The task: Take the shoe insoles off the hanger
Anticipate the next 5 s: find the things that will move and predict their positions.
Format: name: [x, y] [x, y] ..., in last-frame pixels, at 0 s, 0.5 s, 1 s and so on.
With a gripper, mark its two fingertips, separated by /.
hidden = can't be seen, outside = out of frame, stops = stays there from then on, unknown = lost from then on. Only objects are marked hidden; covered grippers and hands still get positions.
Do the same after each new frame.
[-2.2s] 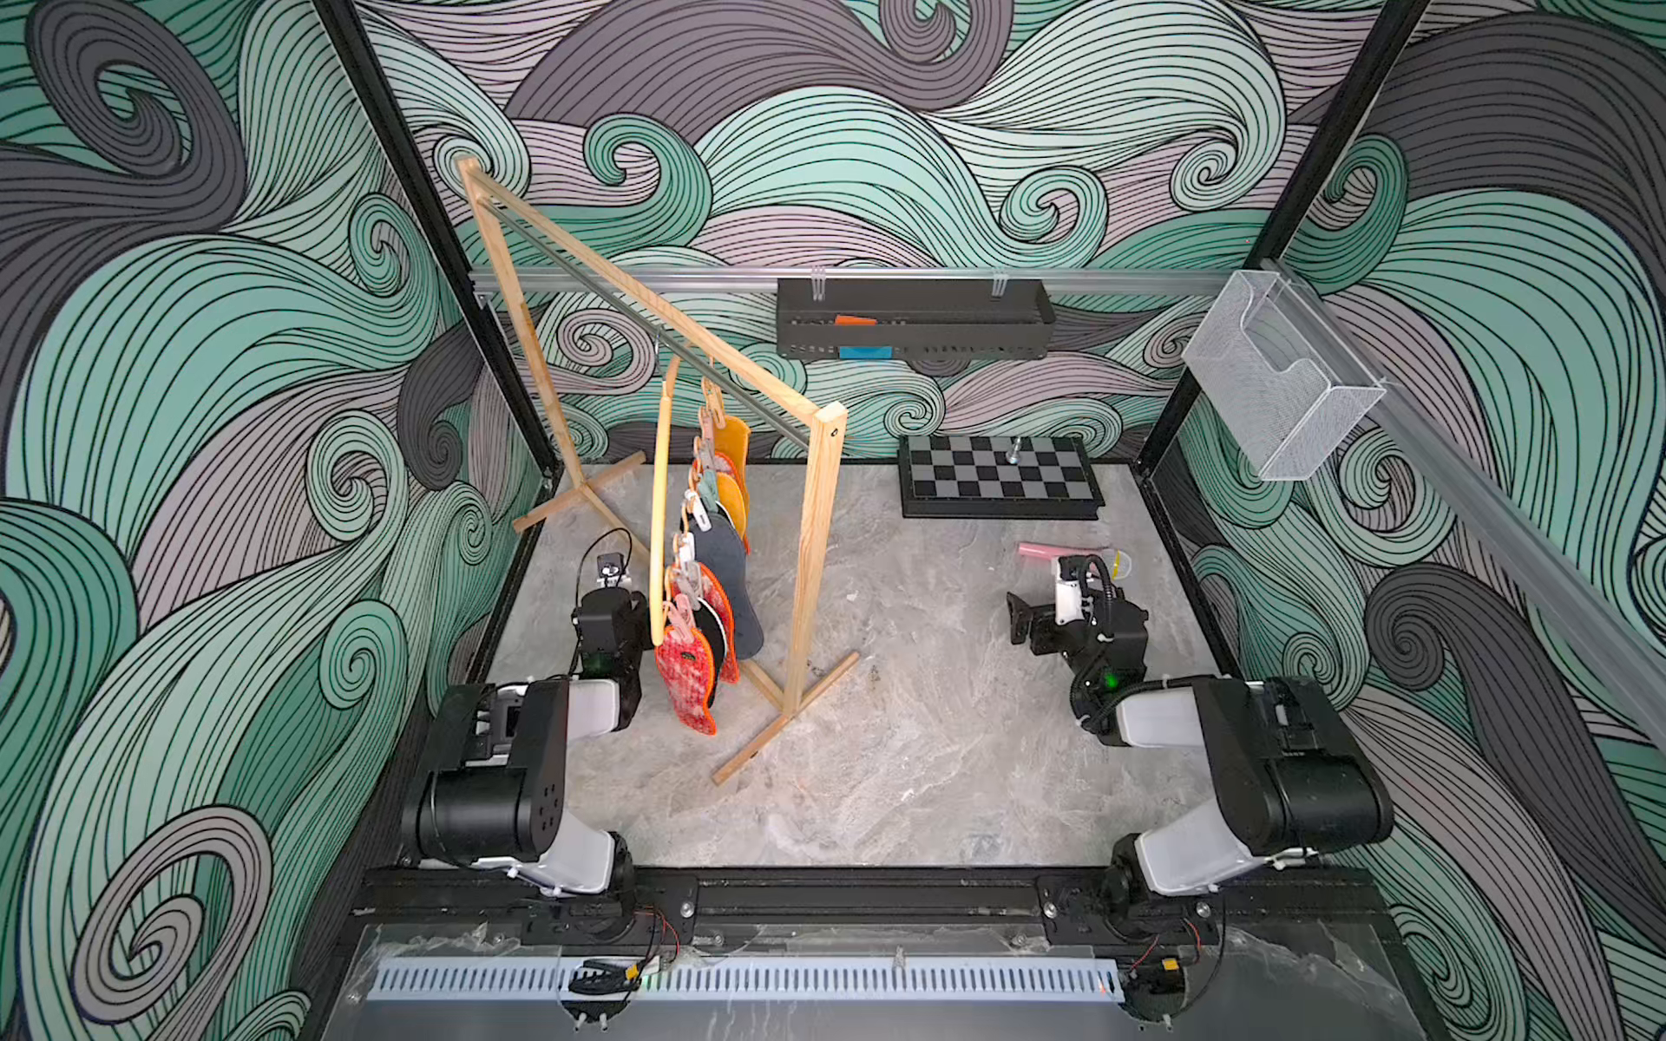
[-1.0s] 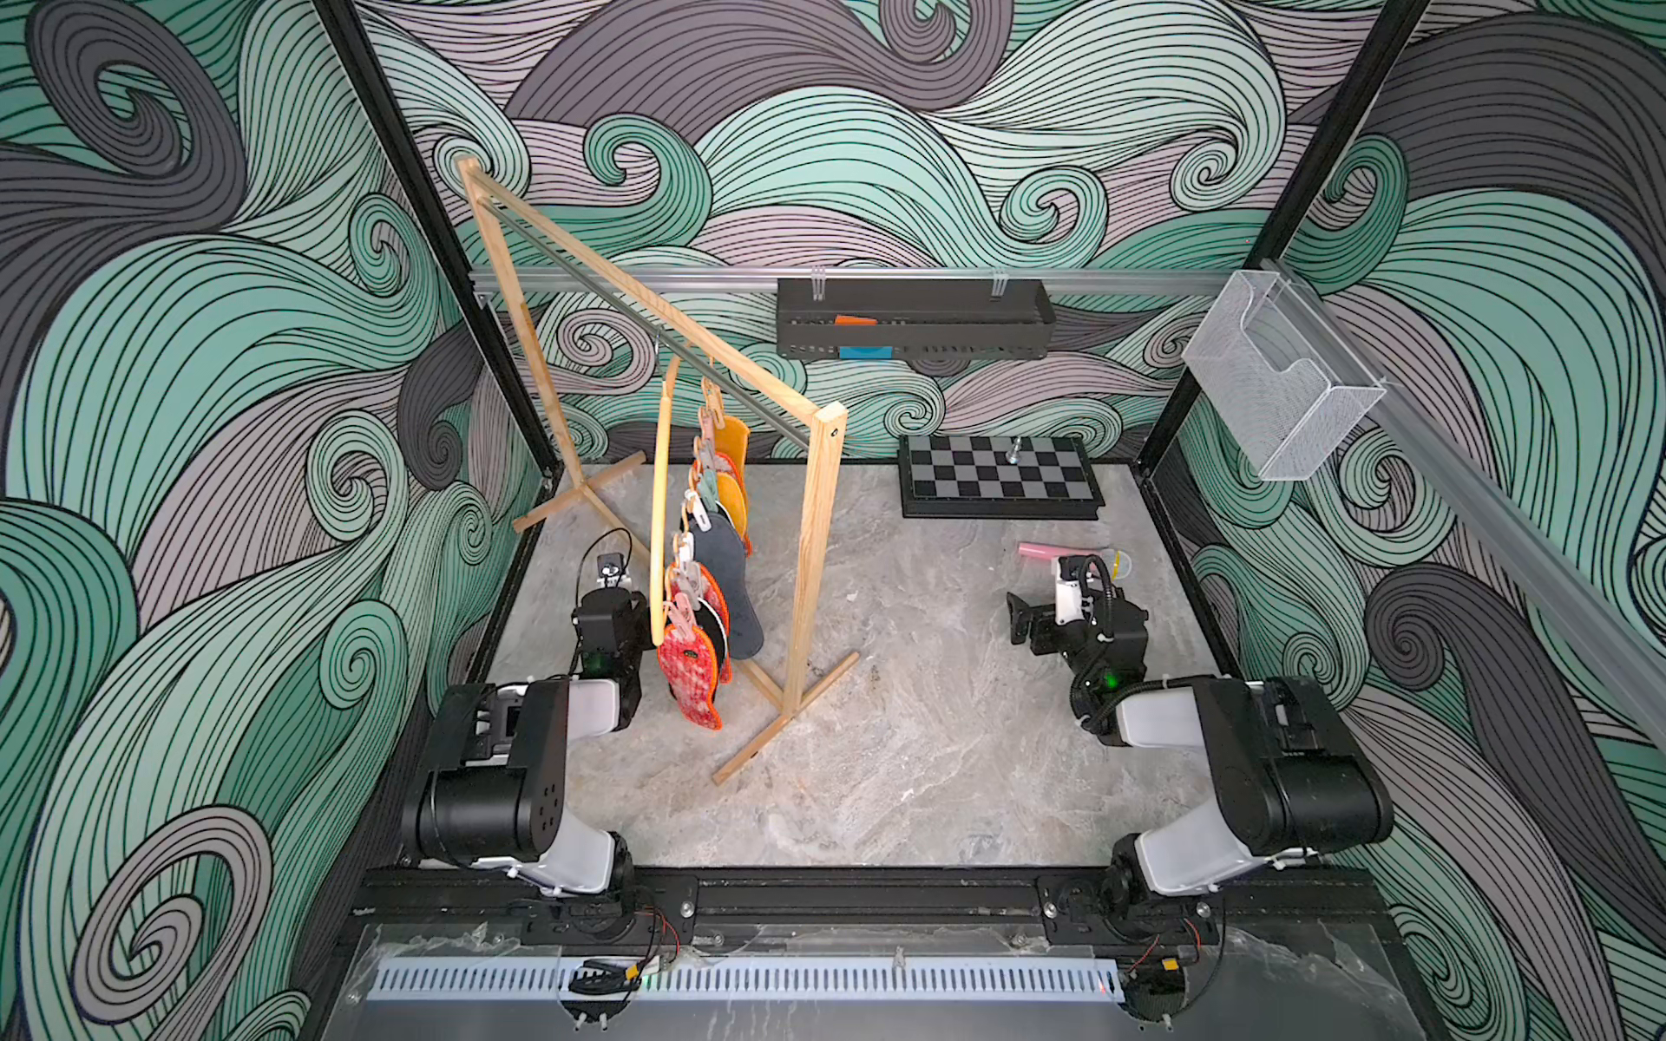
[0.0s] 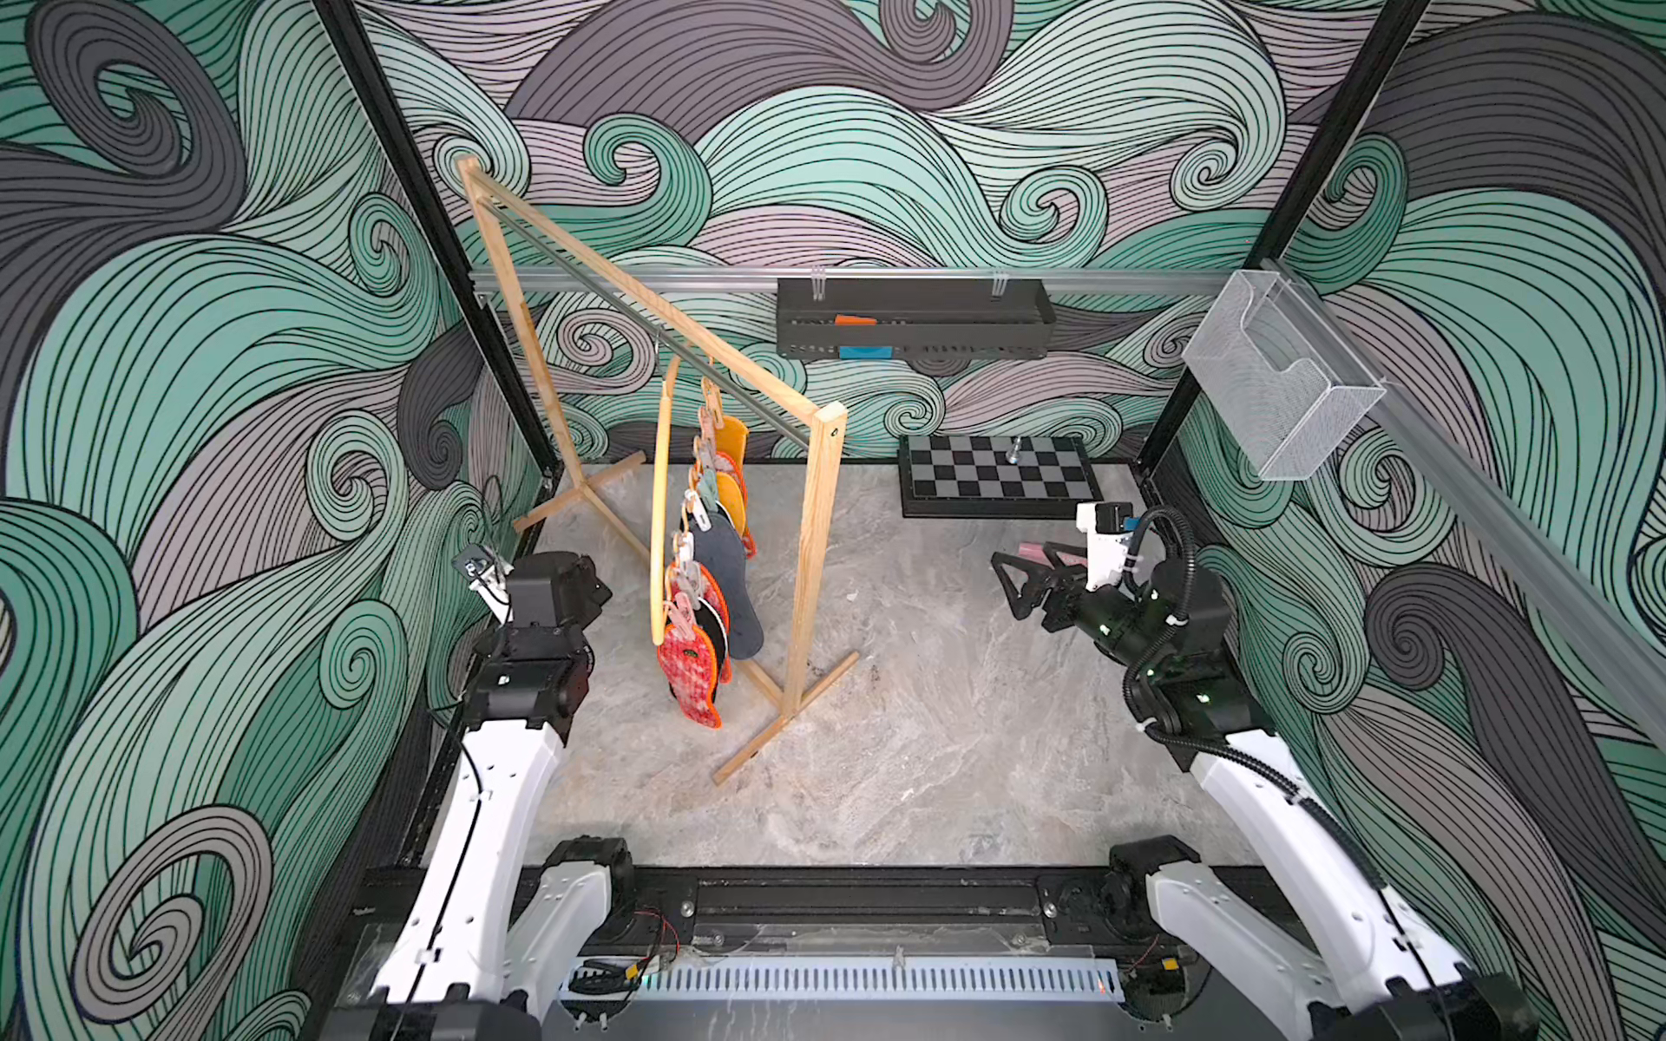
wooden clothes rack: [666, 463] [666, 463] [666, 463] [664, 452] [661, 437] [712, 416] [772, 398] [809, 389] [827, 385] stops
curved clip hanger: [679, 487] [679, 487] [679, 487] [675, 470] [669, 450] [735, 429] [816, 417] [869, 402] [889, 391] stops
red patterned insole: [687, 674] [685, 677] [687, 674] [680, 659] [672, 640] [745, 611] [844, 599] [926, 581] [951, 563] [967, 547] [965, 543]
black insole: [698, 648] [698, 648] [698, 648] [691, 633] [682, 614] [749, 589] [831, 583] [902, 574] [930, 557] [945, 542] [942, 538]
robot's left gripper: [506, 626]/[565, 571] [504, 674]/[578, 628] [485, 702]/[560, 655] [486, 702]/[562, 655] [491, 699]/[566, 654] [491, 699]/[566, 654] [494, 697]/[569, 653] [496, 696]/[571, 653] [501, 694]/[576, 652] [507, 691]/[581, 650] [521, 684]/[594, 648]
robot's right gripper: [993, 556]/[1042, 547] [904, 711]/[924, 658] [797, 720]/[832, 662] [772, 664]/[820, 616] [800, 599]/[851, 569] [862, 556]/[914, 537] [931, 526]/[984, 514] [987, 506]/[1038, 497] [1009, 486]/[1059, 478] [1015, 467]/[1064, 458] [1031, 510]/[1081, 505]

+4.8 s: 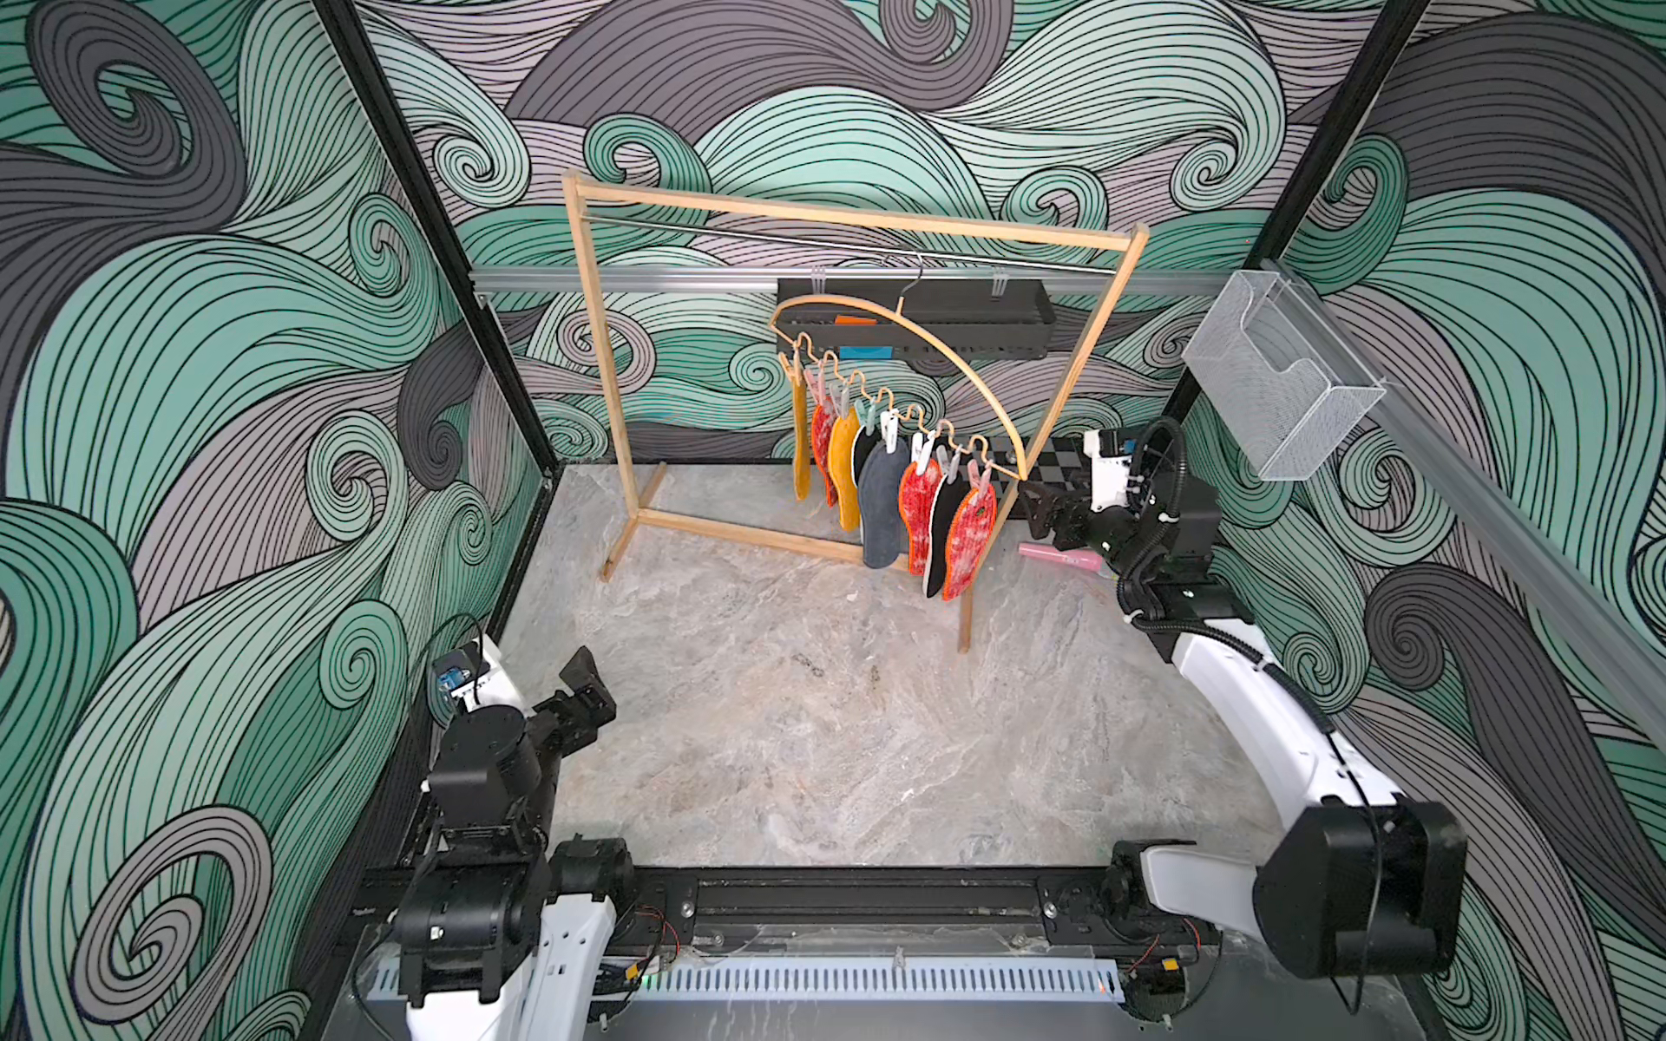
wooden clothes rack: [838, 383] [838, 383] [838, 383] [838, 383] [828, 387] [814, 392] [810, 390] [807, 388] [795, 387] [783, 386] [778, 385]
curved clip hanger: [901, 385] [901, 385] [901, 385] [901, 385] [877, 394] [854, 406] [847, 404] [841, 403] [832, 396] [823, 388] [820, 385]
red patterned insole: [968, 539] [961, 549] [969, 549] [963, 543] [935, 561] [895, 584] [894, 581] [893, 578] [883, 567] [873, 556] [873, 548]
black insole: [942, 536] [942, 541] [947, 541] [941, 537] [911, 554] [875, 576] [868, 573] [862, 570] [855, 559] [849, 548] [850, 541]
robot's left gripper: [511, 689]/[585, 650] [534, 678]/[607, 645] [549, 670]/[620, 643] [549, 670]/[621, 644] [550, 670]/[621, 643] [550, 670]/[621, 643] [550, 670]/[621, 643] [552, 669]/[624, 643] [553, 669]/[624, 643] [555, 668]/[626, 642] [571, 617]/[636, 588]
robot's right gripper: [1019, 484]/[1068, 476] [1033, 556]/[1077, 550] [999, 480]/[1043, 457] [944, 404]/[989, 383] [912, 425]/[923, 418] [900, 441]/[905, 438] [872, 450]/[897, 438] [847, 452]/[868, 441] [826, 435]/[847, 425] [901, 467]/[935, 450] [962, 638]/[996, 619]

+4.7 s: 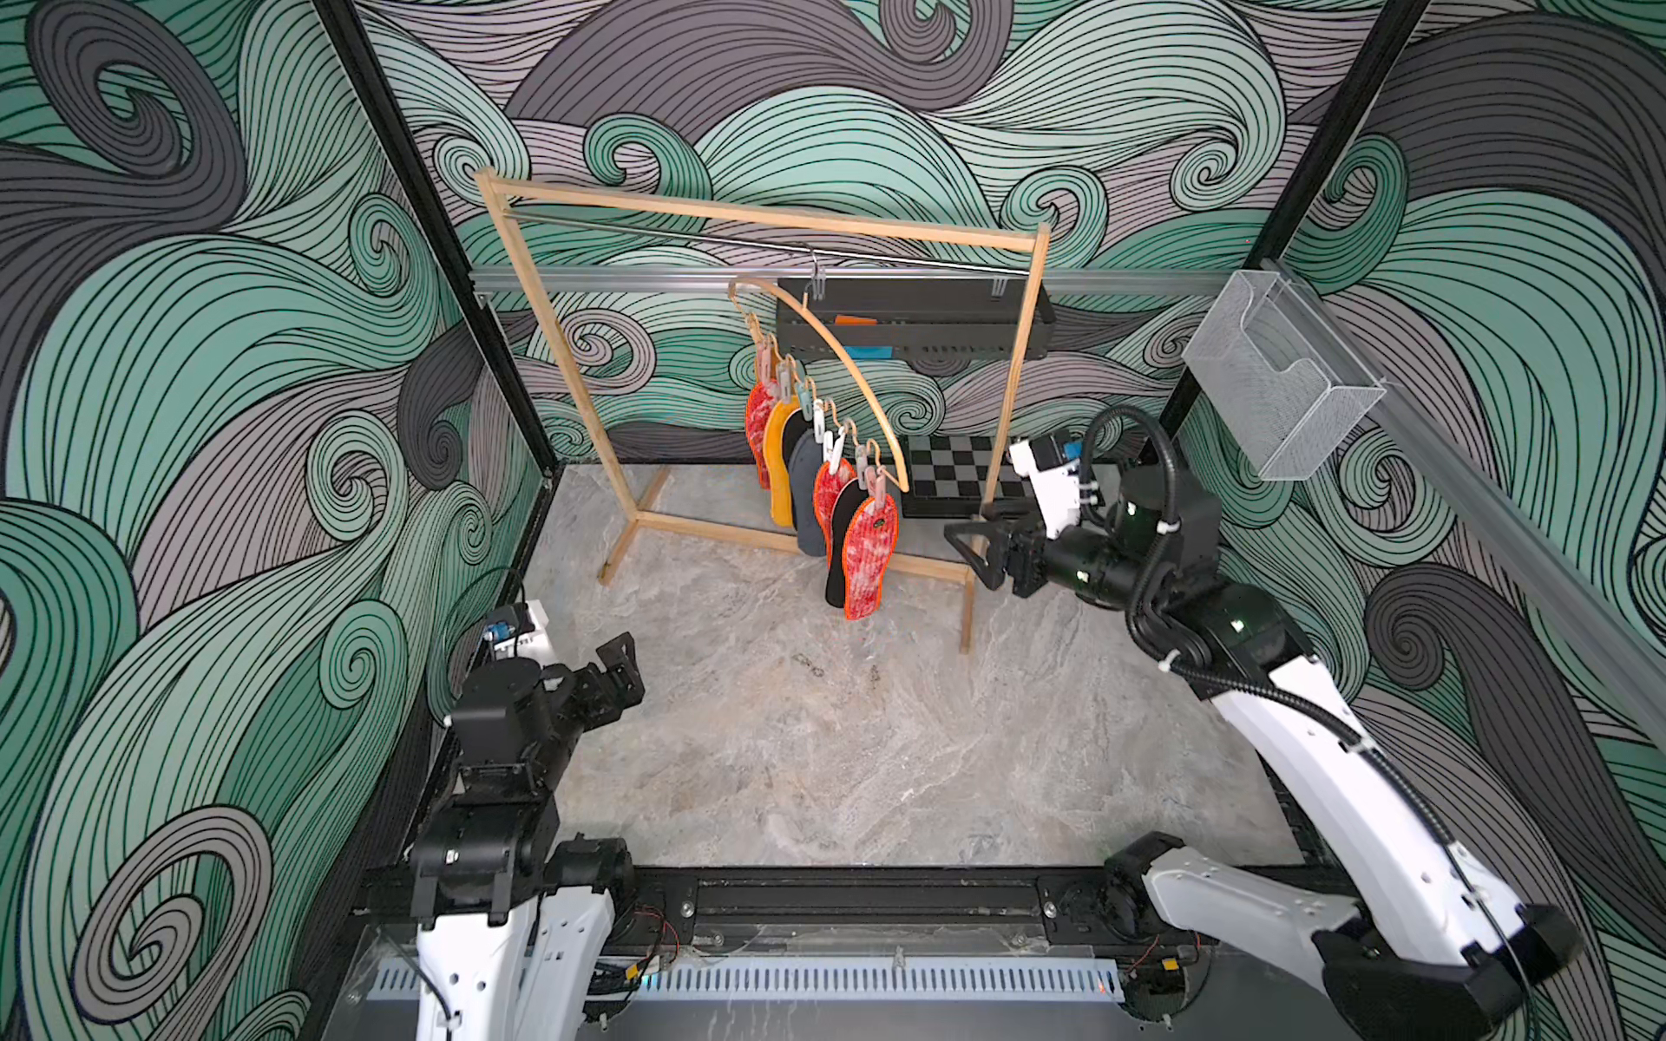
curved clip hanger: [820, 385] [820, 384] [820, 383] [819, 384] [817, 385] [856, 380] [865, 384] [856, 399] stops
red patterned insole: [869, 552] [876, 545] [882, 539] [879, 543] [869, 554] [919, 534] [945, 539] [936, 552] [924, 574] [917, 579] [908, 586]
black insole: [846, 544] [853, 538] [859, 533] [855, 537] [843, 547] [893, 526] [920, 536] [914, 549] [902, 567] [891, 573] [880, 580]
robot's left gripper: [558, 664]/[628, 637] [563, 592]/[617, 563] [588, 591]/[614, 579] [590, 564]/[615, 552] [616, 575]/[628, 571] [625, 600]/[633, 599] [620, 643]/[627, 642] [609, 645]/[632, 639] [613, 611]/[648, 601] [705, 623]/[732, 627] [852, 567]/[881, 589]
robot's right gripper: [944, 529]/[980, 510] [968, 672]/[1001, 654] [968, 675]/[998, 657] [961, 679]/[989, 662] [959, 677]/[987, 660] [966, 665]/[994, 650] [978, 656]/[1007, 644] [978, 658]/[1005, 647] [973, 660]/[1000, 649] [968, 641]/[995, 624] [967, 680]/[995, 666]

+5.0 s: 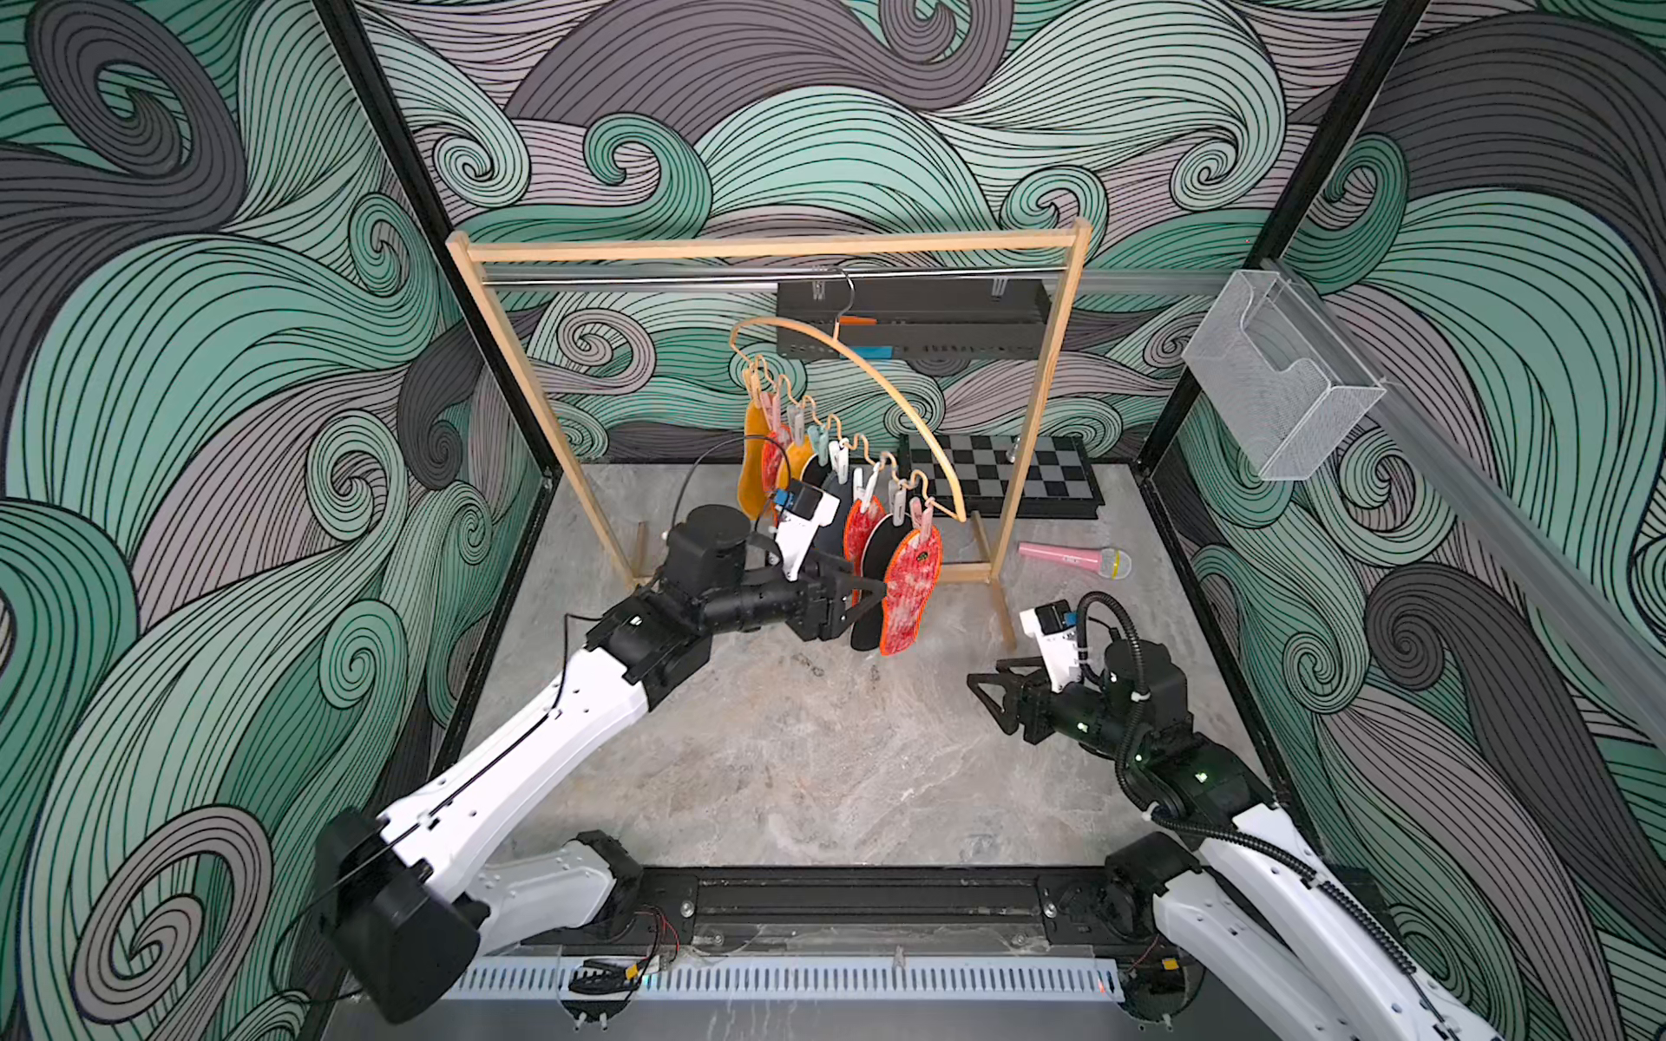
red patterned insole: [908, 586] [905, 588] [902, 590] [902, 589] [904, 585] [905, 581] [891, 598] [875, 621] [877, 653] [881, 666] [884, 669]
robot's left gripper: [852, 567]/[881, 589] [897, 534]/[927, 558] [894, 523]/[925, 550] [905, 566]/[926, 591] [914, 565]/[935, 585] [916, 584]/[918, 585] [898, 602]/[900, 604] [876, 632]/[878, 633] [881, 665]/[883, 667] [887, 678]/[889, 680] [889, 682]/[890, 683]
robot's right gripper: [967, 680]/[995, 666] [964, 676]/[991, 663] [960, 675]/[986, 661] [959, 675]/[985, 661] [959, 675]/[985, 661] [959, 675]/[984, 661] [947, 652]/[968, 628] [919, 593]/[929, 559] [912, 589]/[913, 549] [896, 567]/[892, 537] [893, 557]/[886, 535]

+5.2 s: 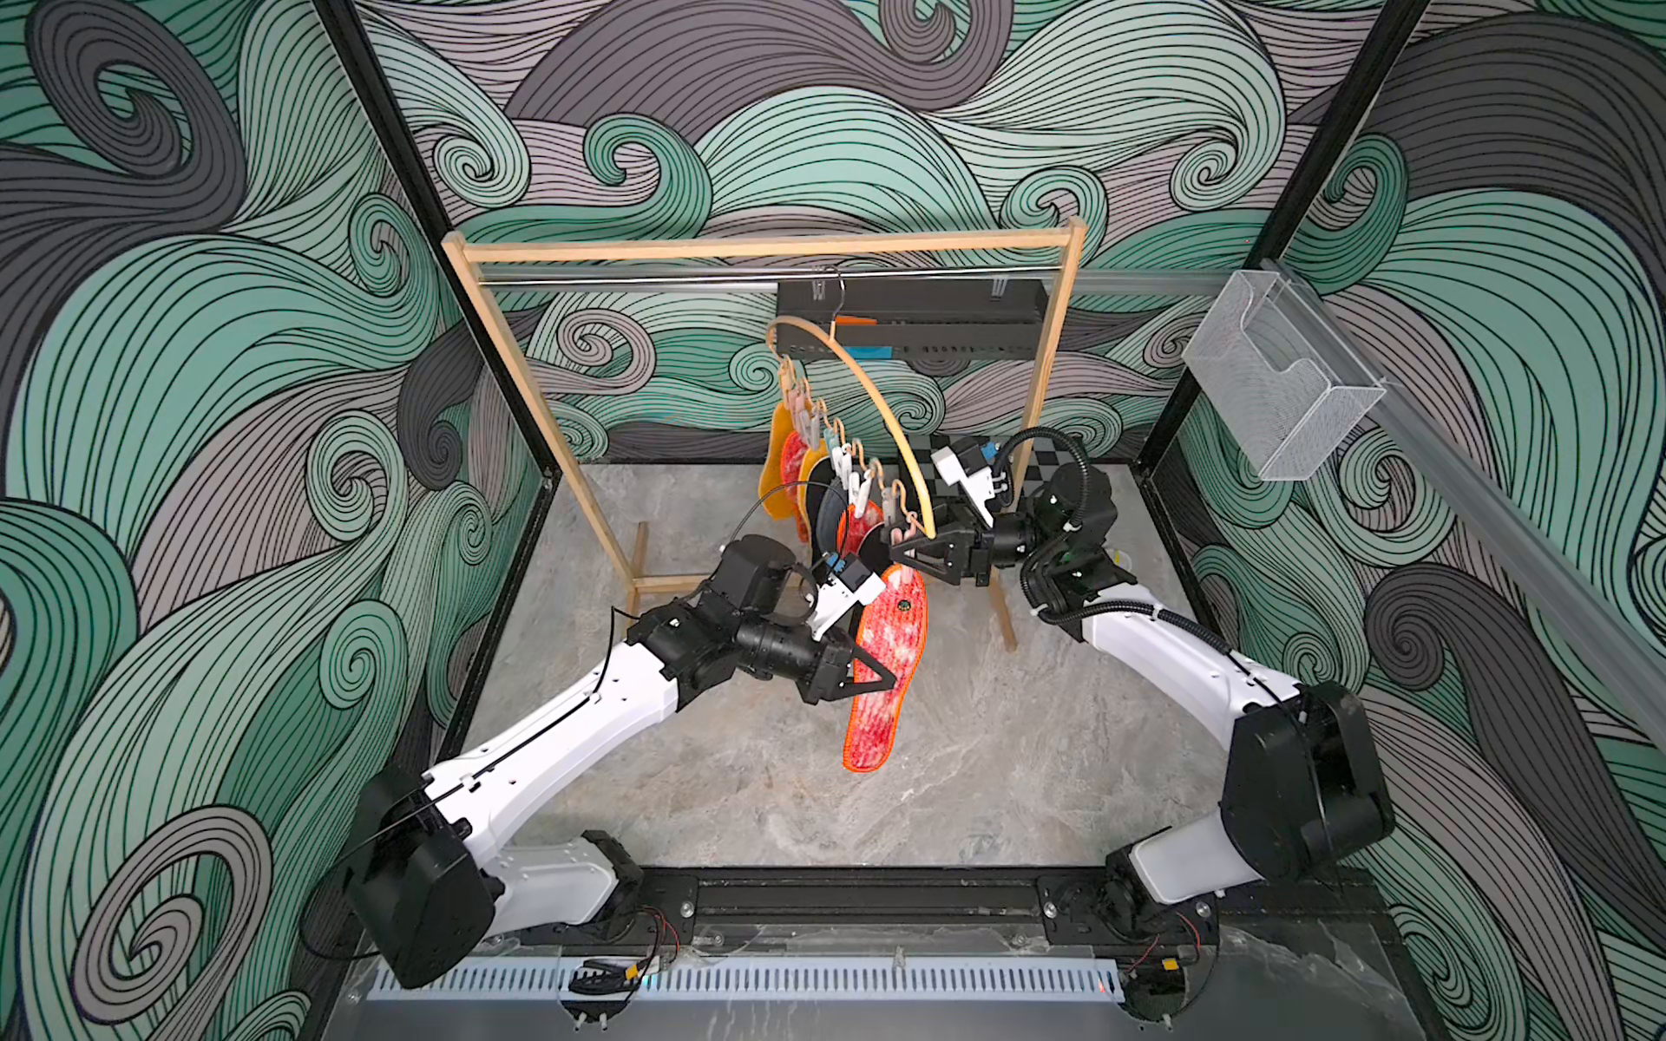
red patterned insole: [885, 669] [882, 669] [877, 671] [846, 705] [716, 747] [656, 739] [638, 742] stops
robot's left gripper: [890, 681]/[891, 682] [889, 680]/[890, 682] [883, 683]/[885, 685] [853, 711]/[855, 712] [721, 727]/[724, 727] [649, 726]/[652, 726] [623, 736]/[634, 737] [633, 717]/[666, 719] [678, 678]/[711, 676] [689, 680]/[722, 680] [692, 681]/[724, 681]

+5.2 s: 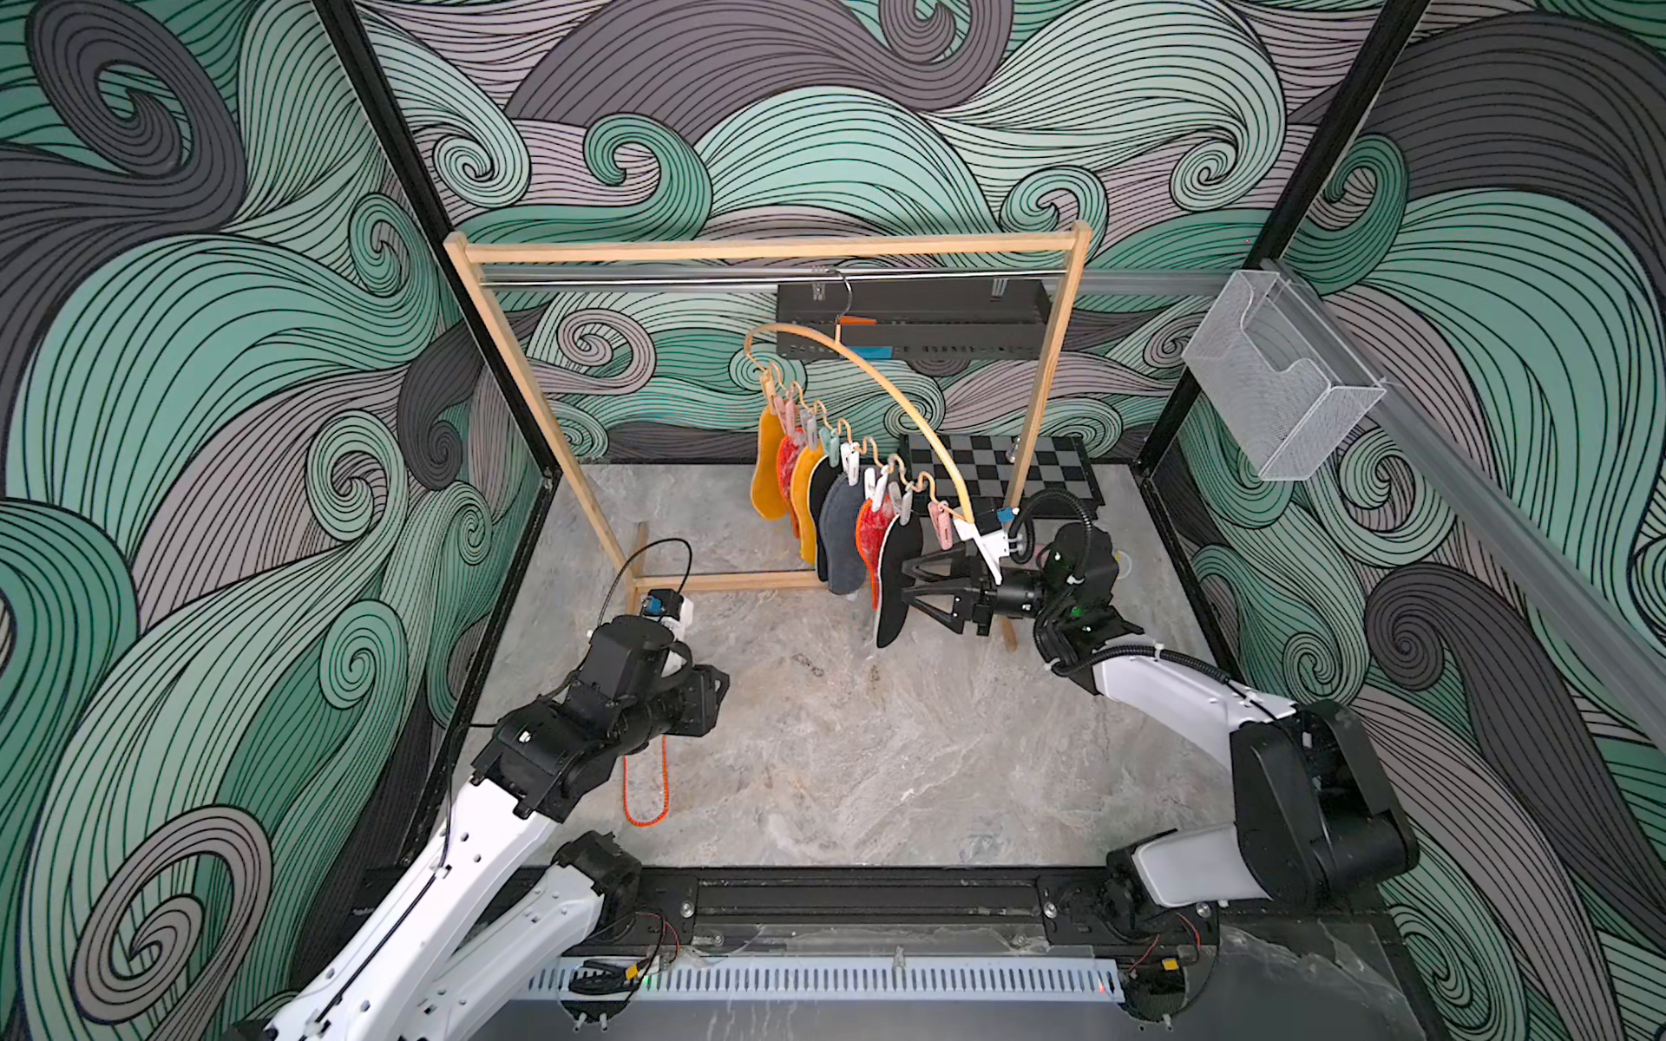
black insole: [898, 580] [893, 573] [904, 570] [901, 575] [911, 562] [924, 573] [903, 599] [892, 622] [880, 645] stops
robot's left gripper: [695, 680]/[727, 681] [744, 664]/[774, 668] [849, 607]/[879, 620] [880, 581]/[909, 599] [900, 585]/[910, 592] [902, 588]/[903, 589] [879, 613]/[880, 613] [859, 646]/[860, 647] [856, 664]/[857, 665] stops
robot's right gripper: [902, 593]/[904, 567] [932, 621]/[948, 600] [956, 631]/[978, 616] [960, 634]/[982, 621] [958, 636]/[980, 624] [959, 635]/[981, 623] [954, 607]/[978, 587] [919, 556]/[926, 528] [889, 568]/[885, 542] [887, 572]/[880, 542] [874, 575]/[870, 549]

